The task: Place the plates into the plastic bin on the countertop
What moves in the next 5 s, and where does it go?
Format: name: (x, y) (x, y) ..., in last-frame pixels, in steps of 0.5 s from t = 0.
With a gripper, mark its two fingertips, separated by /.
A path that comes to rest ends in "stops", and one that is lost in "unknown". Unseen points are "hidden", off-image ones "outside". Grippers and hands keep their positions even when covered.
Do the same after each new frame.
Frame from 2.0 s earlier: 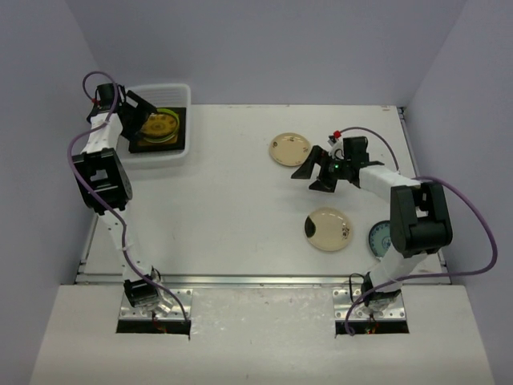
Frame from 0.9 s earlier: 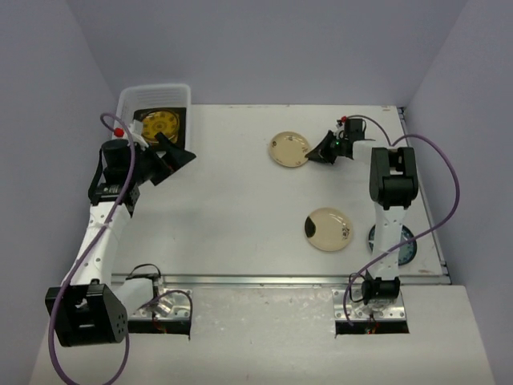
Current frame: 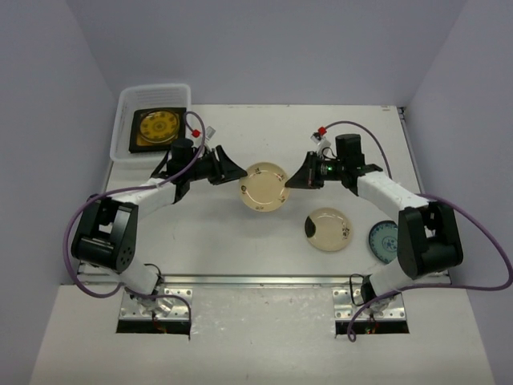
cream plate with small floral marks: (265, 187) (220, 156) (178, 128) (160, 124) stops
cream plate with dark patch: (329, 229) (329, 229) (329, 229) (329, 229) (329, 229) (329, 229) (329, 229) (314, 225) (294, 215) (275, 196) (227, 159)
robot's left gripper: (243, 176)/(247, 174) (248, 175)/(248, 175) (141, 127)/(141, 127) (139, 125)/(141, 121) (134, 123)/(147, 101) (145, 125)/(161, 105) (197, 166)/(215, 157) (199, 170)/(218, 163) (234, 188)/(251, 183) (263, 199)/(263, 199) (195, 148)/(195, 148)
robot's right gripper: (287, 184)/(287, 184) (282, 178)/(289, 182) (296, 188)/(311, 195) (298, 199)/(313, 205) (301, 198)/(318, 204) (328, 192)/(353, 198) (331, 216)/(355, 217) (334, 223)/(334, 223) (310, 209)/(310, 209) (300, 198)/(300, 198) (302, 196)/(319, 200)

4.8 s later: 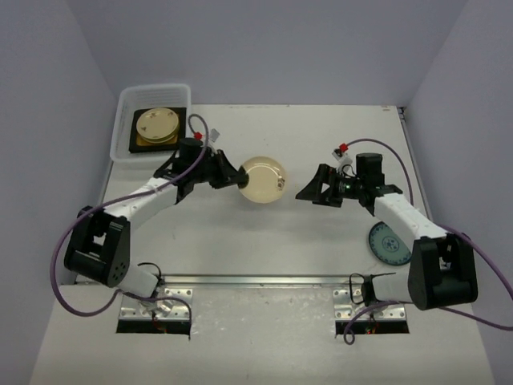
cream plate with dark patch: (262, 180) (156, 116) (157, 117) (157, 123) stops
blue patterned plate: (392, 243) (392, 243) (392, 243) (392, 243) (392, 243) (392, 243) (392, 243) (394, 242) (339, 214) (216, 130) (157, 111)
robot's left gripper: (243, 178)/(243, 178) (146, 123)/(146, 123) (137, 123)/(147, 101) (145, 123)/(159, 103) (269, 154)/(285, 149) (338, 219)/(355, 217) (372, 235)/(387, 233) (373, 235)/(373, 235) (318, 207)/(318, 207) (195, 120)/(195, 120) (131, 115)/(131, 115)
robot's right gripper: (297, 196)/(311, 201) (302, 199)/(319, 204) (300, 207)/(316, 212) (303, 202)/(321, 207) (340, 170)/(366, 171) (357, 184)/(385, 186) (355, 186)/(383, 188) (353, 187)/(381, 188) (353, 187)/(381, 188) (348, 184)/(374, 185) (337, 184)/(361, 186)

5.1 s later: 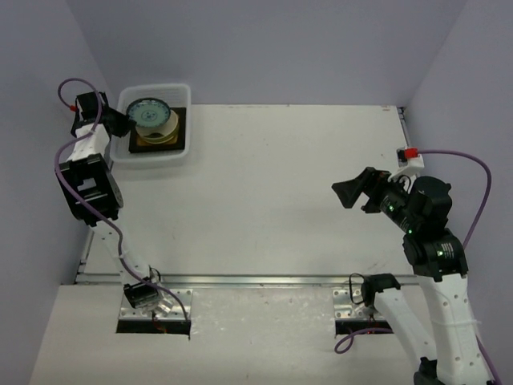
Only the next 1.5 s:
blue patterned plate: (148, 113) (154, 117) (156, 121) (156, 123)
robot's left gripper: (135, 122)/(135, 122) (139, 121)/(139, 121) (138, 132)/(144, 119) (124, 132)/(137, 111)

